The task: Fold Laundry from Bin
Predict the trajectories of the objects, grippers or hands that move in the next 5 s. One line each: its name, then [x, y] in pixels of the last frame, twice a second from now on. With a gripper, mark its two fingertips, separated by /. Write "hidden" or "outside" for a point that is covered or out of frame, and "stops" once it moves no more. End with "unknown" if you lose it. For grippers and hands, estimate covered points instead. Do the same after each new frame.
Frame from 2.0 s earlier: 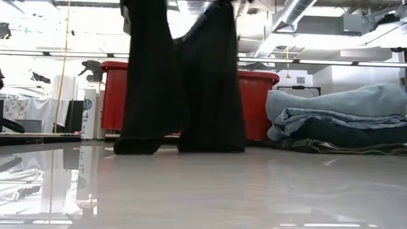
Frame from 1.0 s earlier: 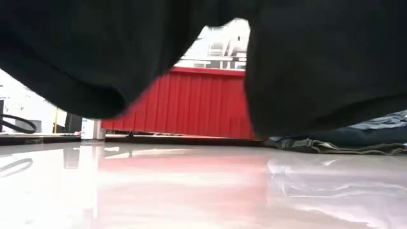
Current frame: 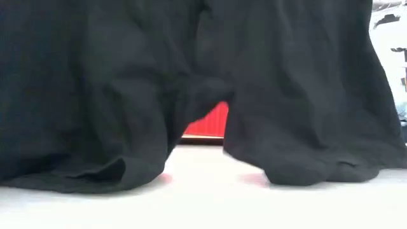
black Puma boxer shorts: [197, 86] [199, 96] [202, 106] [203, 120] [200, 144] [185, 142] [172, 121] [209, 56] [234, 49] [202, 112] [197, 144]
robot's left gripper: outside outside outside outside [18, 58]/[18, 58] [103, 96]/[103, 96] [111, 91]/[111, 91] outside outside outside [62, 127]/[62, 127]
robot's right gripper: outside outside outside outside [296, 69]/[296, 70] [269, 105]/[269, 105] [249, 93]/[249, 93] outside outside [305, 26]/[305, 26] [270, 89]/[270, 89]

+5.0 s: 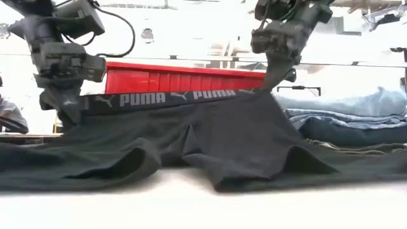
black Puma boxer shorts: [197, 146] [178, 146] [163, 151] [156, 155] [156, 155] [156, 155] [156, 155] [156, 155] [154, 154] [149, 153] [149, 153]
robot's left gripper: [67, 127]/[67, 127] [80, 125]/[79, 121] [87, 127]/[86, 125] [82, 87]/[84, 69] [28, 84]/[28, 83] outside outside outside outside outside [13, 121]/[13, 121]
robot's right gripper: [268, 91]/[269, 91] [266, 123]/[268, 125] [222, 90]/[225, 95] [224, 97]/[225, 100] [185, 88]/[185, 88] [128, 81]/[128, 81] [76, 81]/[76, 81] [68, 101]/[68, 101] [79, 142]/[79, 142] [95, 146]/[95, 146] [97, 147]/[97, 147]

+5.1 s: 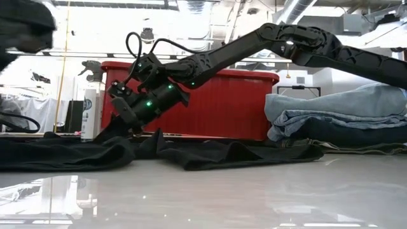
black Puma boxer shorts: [149, 153] [148, 152] [151, 153] [155, 154] [158, 155] stops
robot's left gripper: outside outside [14, 152]/[14, 152] [3, 168]/[3, 168] [49, 129]/[49, 129] [79, 58]/[80, 58] [43, 81]/[59, 78] [56, 103]/[80, 97] [44, 127]/[72, 124] [32, 124]/[61, 125] [42, 138]/[70, 138]
robot's right gripper: [98, 147]/[98, 147] [103, 147]/[103, 147] [102, 147]/[102, 147] [104, 146]/[104, 146] [113, 114]/[113, 115] [175, 49]/[175, 50] outside outside outside [245, 3]/[244, 4] outside

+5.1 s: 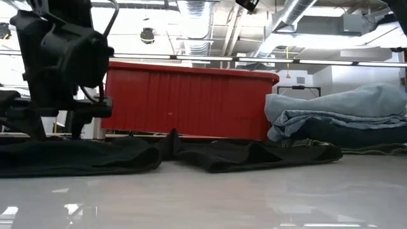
black Puma boxer shorts: [161, 155] [161, 155] [147, 151] [143, 150] [143, 150] [144, 150] [147, 151] [153, 153] [156, 153] [158, 154] [146, 150]
robot's left gripper: [45, 142]/[72, 142] [69, 142]/[70, 142] [69, 114]/[69, 114] [75, 112]/[76, 112] [80, 113]/[80, 113] [80, 114]/[80, 114] [72, 117]/[73, 117] [77, 118]/[77, 118] [81, 121]/[81, 121] [97, 110]/[97, 110] [93, 106]/[94, 106]
robot's right gripper: outside outside outside outside [22, 81]/[22, 81] [81, 164]/[82, 164] [127, 205]/[127, 205] [132, 177]/[133, 177] [205, 90]/[205, 91] [196, 117]/[196, 117] [172, 147]/[172, 147]

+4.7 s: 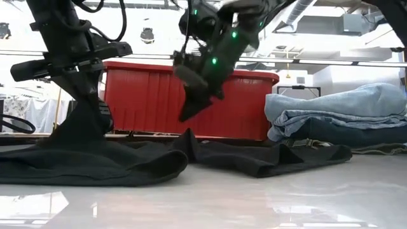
black Puma boxer shorts: [159, 154] [137, 148] [114, 141] [111, 140] stops
robot's left gripper: [96, 110]/[96, 110] [91, 96]/[91, 96] [93, 79]/[93, 79] [94, 80]/[94, 80] [98, 79]/[98, 78] [95, 79]/[96, 79] [96, 79]/[97, 79] [98, 78]/[99, 78] stops
robot's right gripper: [179, 116]/[179, 116] [158, 155]/[158, 155] [123, 131]/[124, 131] [164, 62]/[165, 63] outside outside outside outside outside outside outside

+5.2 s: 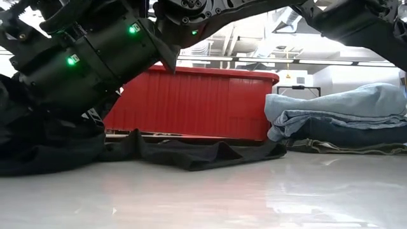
black Puma boxer shorts: [111, 139] [106, 132] [110, 130] [128, 129] [158, 126] [177, 125] [191, 127] [200, 128] [209, 130] [220, 131] [226, 129]
robot's left gripper: [100, 78]/[101, 77] [97, 79]/[98, 79] [97, 79]/[98, 79] [97, 85]/[97, 85] [111, 80]/[112, 79] [130, 79]/[130, 78] [145, 88]/[146, 88] [151, 90]/[152, 90] [163, 92]/[164, 92] [177, 93]/[177, 93] [185, 103]/[186, 102]
robot's right gripper: outside outside outside [70, 61]/[72, 62] [127, 81]/[128, 82] [180, 65]/[181, 65] [207, 67]/[209, 67] [213, 71]/[214, 72] [215, 77]/[216, 77] [222, 74]/[222, 74] [222, 71]/[223, 71]

